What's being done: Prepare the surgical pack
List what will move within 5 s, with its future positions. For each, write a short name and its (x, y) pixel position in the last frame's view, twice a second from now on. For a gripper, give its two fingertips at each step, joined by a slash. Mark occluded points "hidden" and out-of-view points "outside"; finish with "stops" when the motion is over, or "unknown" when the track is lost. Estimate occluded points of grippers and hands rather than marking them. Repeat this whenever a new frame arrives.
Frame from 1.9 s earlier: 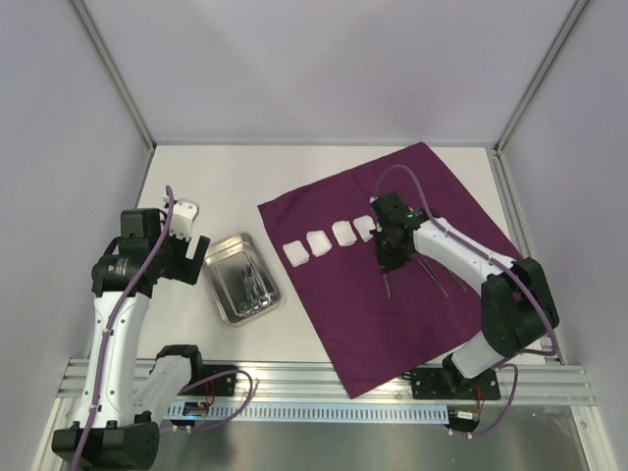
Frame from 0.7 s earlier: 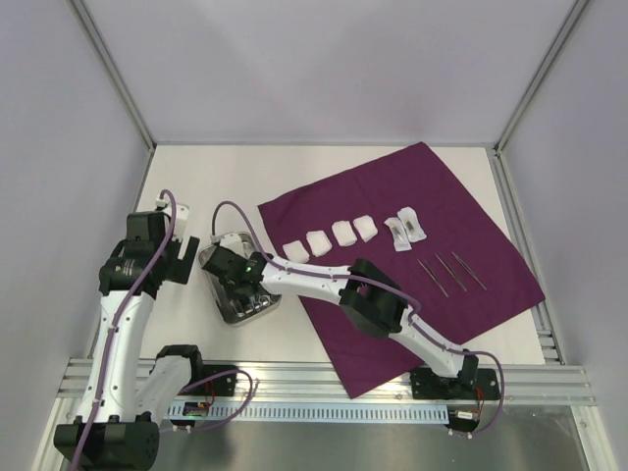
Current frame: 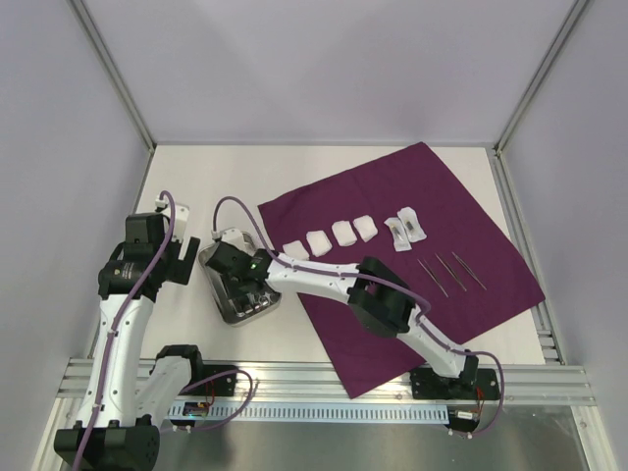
steel tweezers: (433, 278) (433, 278) (433, 278) (429, 278) (426, 278) (352, 263) (282, 253) (259, 277) (247, 291) stops
robot's left gripper: (143, 260)/(181, 268) (149, 261)/(186, 271) (156, 261)/(191, 273) (157, 260)/(193, 272) (156, 254)/(192, 266) (155, 255)/(191, 267) (139, 263)/(177, 273) stops
robot's right gripper: (233, 288)/(243, 284) (351, 237)/(368, 234) (421, 269)/(440, 270) (427, 279)/(433, 279) (425, 279)/(425, 279) (415, 255)/(415, 255) (268, 249)/(268, 249) (245, 280)/(245, 280) (243, 286)/(243, 286) (235, 288)/(238, 288) (234, 287)/(237, 287)

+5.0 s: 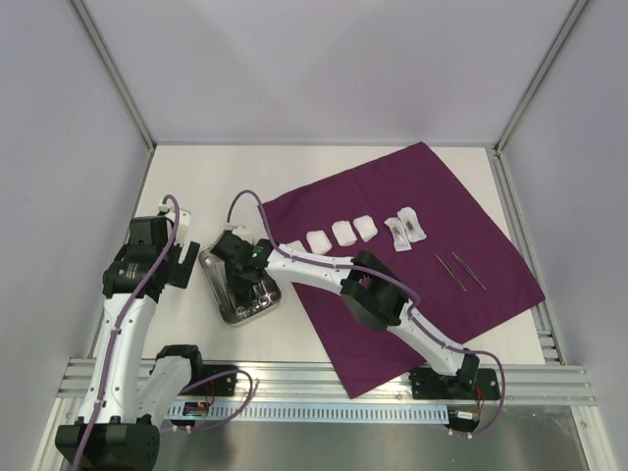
steel tweezers: (450, 272) (450, 272) (450, 272) (450, 272) (450, 272) (447, 271) (427, 268) (341, 257) (264, 263) (236, 283) (233, 287)
robot's left gripper: (140, 264)/(178, 273) (140, 264)/(178, 273) (147, 266)/(184, 276) (154, 268)/(189, 280) (157, 268)/(192, 279) (157, 267)/(192, 278) (157, 267)/(192, 278) (155, 267)/(190, 278) (146, 269)/(182, 279) stops
robot's right gripper: (234, 287)/(237, 287) (234, 286)/(241, 284) (310, 230)/(322, 227) (443, 260)/(454, 263) (449, 268)/(461, 271) (446, 270)/(450, 272) (443, 270)/(443, 270) (407, 244)/(407, 244) (260, 258)/(260, 258) (245, 285)/(245, 285) (239, 287)/(239, 287)

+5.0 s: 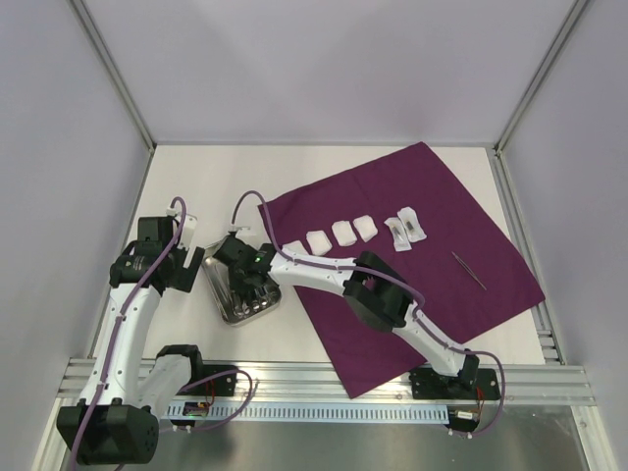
steel tweezers: (469, 271) (469, 271) hidden (469, 271) (469, 271) (465, 270) (462, 270) (460, 269) (454, 264) (407, 252) (279, 259)
robot's right gripper: (238, 287)/(238, 287) (230, 284)/(235, 284) (256, 258)/(267, 255) (417, 256)/(432, 257) (456, 262)/(471, 265) (460, 262)/(473, 265) (461, 268)/(463, 269) (458, 270)/(458, 270) (459, 262)/(459, 262) (413, 249)/(413, 249) (262, 250)/(262, 250)

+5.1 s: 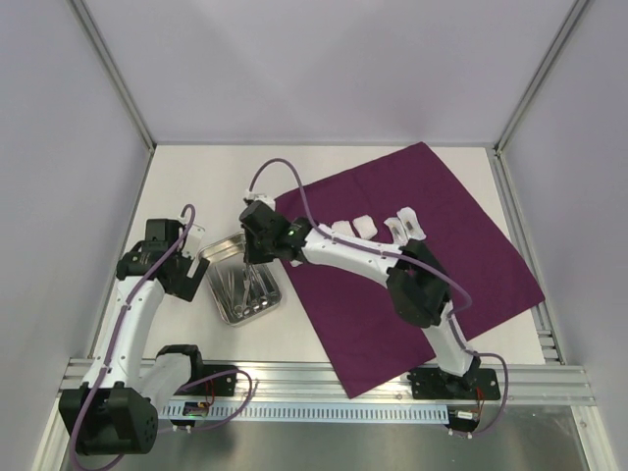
steel tweezers: (246, 261) (237, 282) (235, 287) stops
robot's right gripper: (249, 258)/(249, 258) (242, 283)/(242, 283) (240, 284)/(240, 284) (234, 277)/(234, 277) (234, 276)/(234, 276) (233, 278)/(237, 277) (236, 264)/(249, 262) (375, 202)/(387, 204) (402, 230)/(412, 230) (394, 232)/(404, 232) (396, 236)/(397, 236)

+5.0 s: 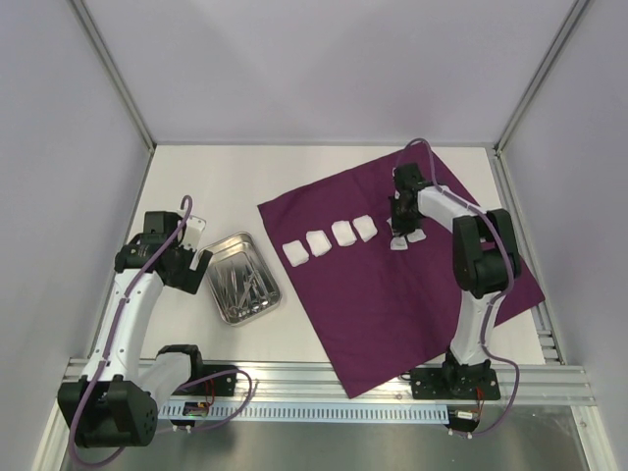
white sealed packet: (396, 233) (351, 222) (251, 245) (242, 255) stops
robot's right gripper: (397, 235)/(398, 235) (350, 225)/(350, 225) (248, 243)/(249, 244) (246, 250)/(246, 250) (242, 248)/(245, 251) (234, 236)/(242, 245) (284, 194)/(298, 197) (411, 210)/(427, 209) (408, 220)/(422, 219) (411, 226)/(412, 226) (410, 217)/(411, 217)

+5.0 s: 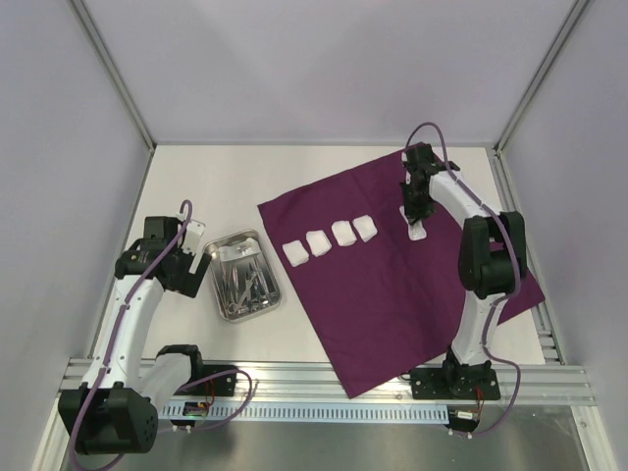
white sealed packet: (413, 223) (273, 238) (246, 248) (235, 252) stops
robot's left gripper: (157, 277)/(191, 289) (152, 276)/(187, 287) (141, 276)/(177, 285) (134, 277)/(171, 286) (132, 277)/(170, 285) (144, 275)/(180, 283) (147, 277)/(183, 286) stops
robot's right gripper: (411, 221)/(412, 221) (271, 238)/(271, 237) (246, 253)/(246, 252) (238, 247)/(237, 246) (237, 249)/(235, 243) (242, 233)/(250, 213) (304, 235)/(306, 234) (303, 247)/(308, 246) (302, 251)/(307, 250) (297, 253)/(299, 253) (298, 254)/(298, 254)

